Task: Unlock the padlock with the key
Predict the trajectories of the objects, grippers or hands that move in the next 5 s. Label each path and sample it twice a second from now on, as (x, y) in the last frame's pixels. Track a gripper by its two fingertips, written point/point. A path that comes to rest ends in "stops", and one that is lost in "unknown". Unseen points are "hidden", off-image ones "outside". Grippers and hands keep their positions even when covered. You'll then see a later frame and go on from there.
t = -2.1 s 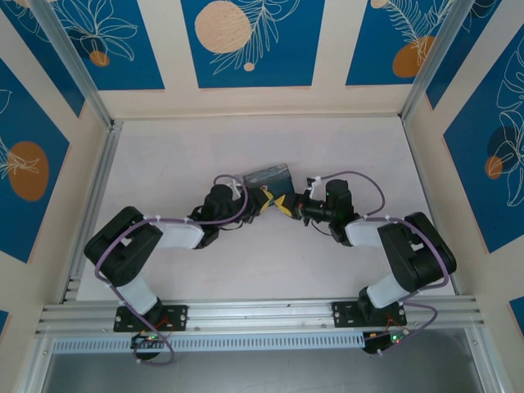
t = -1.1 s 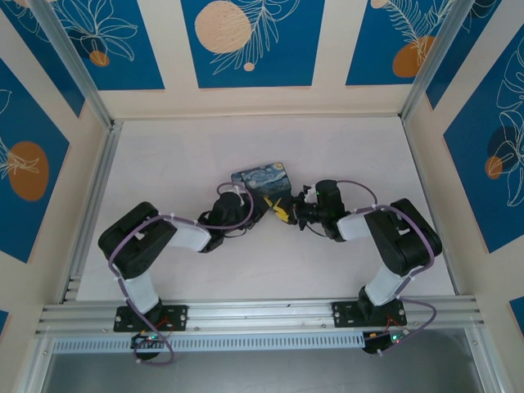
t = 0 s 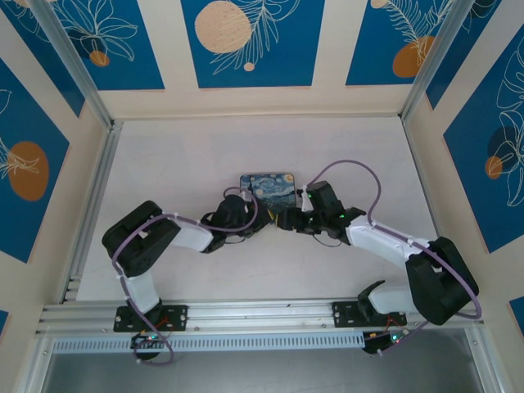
robot's right gripper: (279, 221)/(292, 223) (279, 233)/(291, 229) (275, 225)/(283, 223) (277, 225)/(283, 224) (277, 219)/(286, 216) (277, 222)/(285, 218) (274, 223)/(282, 219) (275, 225)/(285, 220) (275, 228)/(283, 224) (276, 225)/(280, 223) (278, 224)/(281, 223)

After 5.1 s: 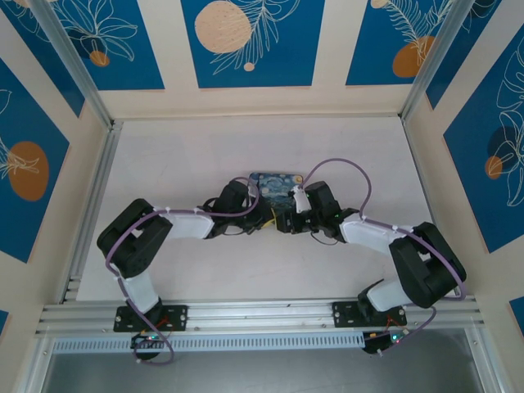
small silver key on a ring: hidden (276, 231) (277, 228) (277, 223) (278, 221) hidden hidden hidden hidden (271, 219) (271, 219)
robot's left gripper: (275, 219)/(275, 218) (271, 223)/(273, 222) (257, 233)/(272, 226) (246, 229)/(266, 221) (231, 217)/(253, 206) (222, 211)/(243, 198) stops
robot's right gripper: (276, 223)/(282, 222) (278, 221)/(289, 221) (278, 214)/(289, 217) (279, 194)/(290, 198) (278, 217)/(293, 218) (271, 218)/(289, 216) (271, 216)/(284, 214) (276, 216)/(284, 215) (272, 214)/(279, 215) (278, 212)/(289, 216) (280, 211)/(289, 214)

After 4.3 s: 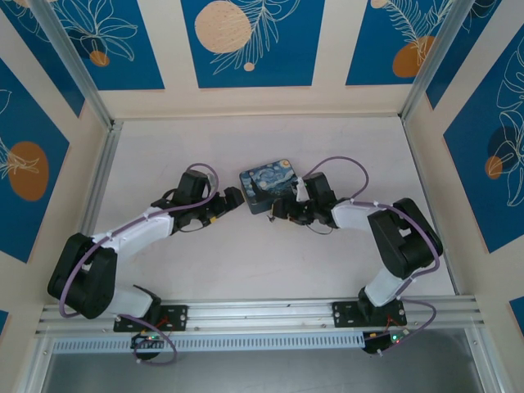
small blue padlock: (274, 210) (274, 210) (274, 210) (274, 210) (274, 210) (274, 210) (275, 210) (278, 211) (282, 211) (285, 208) (295, 197)
small silver key on a ring: (271, 219) (271, 219) (271, 219) (271, 219) (271, 219) (271, 218) (271, 218) (274, 218) (277, 219) (280, 215) (291, 203)
robot's left gripper: (221, 213)/(241, 200) (221, 213)/(241, 200) (222, 213)/(242, 200) (223, 212)/(242, 199) (223, 212)/(243, 199) (225, 210)/(245, 197) (227, 205)/(248, 193) (225, 199)/(249, 191) (228, 201)/(254, 197) (233, 200)/(259, 196) (235, 200)/(260, 195)
robot's right gripper: (273, 211)/(283, 215) (279, 211)/(290, 214) (280, 213)/(287, 215) (278, 213)/(285, 215) (276, 211)/(283, 214) (275, 210)/(279, 212) (276, 211)/(277, 211) (281, 212)/(282, 212) (285, 212)/(285, 212) (289, 207)/(289, 208) (299, 195)/(299, 195)

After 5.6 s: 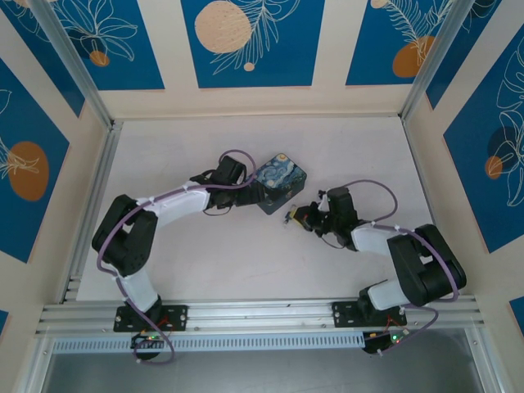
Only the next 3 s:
small blue padlock: (290, 214) (288, 233) (287, 244) stops
small silver key on a ring: (286, 222) (283, 240) (282, 251) stops
robot's left gripper: (234, 201)/(259, 196) (228, 198)/(254, 193) (207, 194)/(236, 189) (169, 179)/(201, 179) (142, 183)/(173, 181) (155, 193)/(183, 194) (159, 187)/(186, 190)
robot's right gripper: (293, 215)/(293, 215) (281, 241)/(281, 241) (311, 218)/(328, 233) (343, 189)/(367, 205) (350, 181)/(378, 191) (338, 189)/(365, 191) (337, 182)/(364, 185)

